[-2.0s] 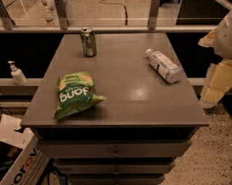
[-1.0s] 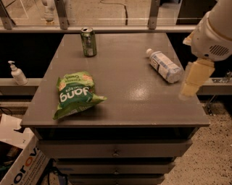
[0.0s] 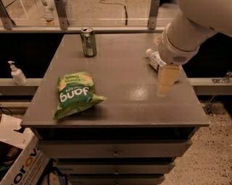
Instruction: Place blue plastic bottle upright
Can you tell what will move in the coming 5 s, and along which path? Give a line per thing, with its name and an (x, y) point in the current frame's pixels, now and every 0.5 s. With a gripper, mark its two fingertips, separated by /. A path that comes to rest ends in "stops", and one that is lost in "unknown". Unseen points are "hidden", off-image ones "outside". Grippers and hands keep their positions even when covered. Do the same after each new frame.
robot gripper with yellow fingers: (161, 95)/(156, 41) (160, 82)/(162, 34) (159, 70)/(169, 27) (156, 69)/(166, 27) (150, 65)/(162, 27) (145, 58)/(165, 29) (143, 56)/(174, 32) (142, 58)/(175, 38) (142, 61)/(176, 43) (145, 62)/(173, 48) (148, 64)/(169, 52)

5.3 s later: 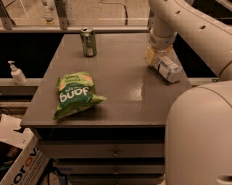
clear plastic bottle with blue-white label: (165, 66) (164, 63) (161, 56) (158, 49) (152, 43) (146, 38) (142, 32) (140, 34) (138, 36) (136, 39) (133, 44)
robot gripper with yellow fingers: (150, 65)/(167, 55) (148, 61)/(166, 52) (146, 54)/(163, 46) (142, 44)/(157, 37) (138, 38)/(151, 31) (134, 33)/(144, 27) (132, 28)/(139, 21) (130, 31)/(138, 23) (129, 33)/(136, 24) (128, 37)/(135, 27) (127, 43)/(133, 33)

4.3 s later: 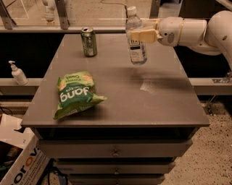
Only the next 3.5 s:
clear plastic bottle with blue-white label: (136, 37) (134, 43) (133, 46) (133, 48) (133, 49) (135, 47) stops
robot gripper with yellow fingers: (128, 35)/(135, 25) (127, 41)/(134, 31) (127, 44)/(134, 34) (127, 47)/(134, 37) (127, 47)/(134, 38) (128, 48)/(136, 39) (130, 53)/(143, 36) (134, 55)/(151, 30)

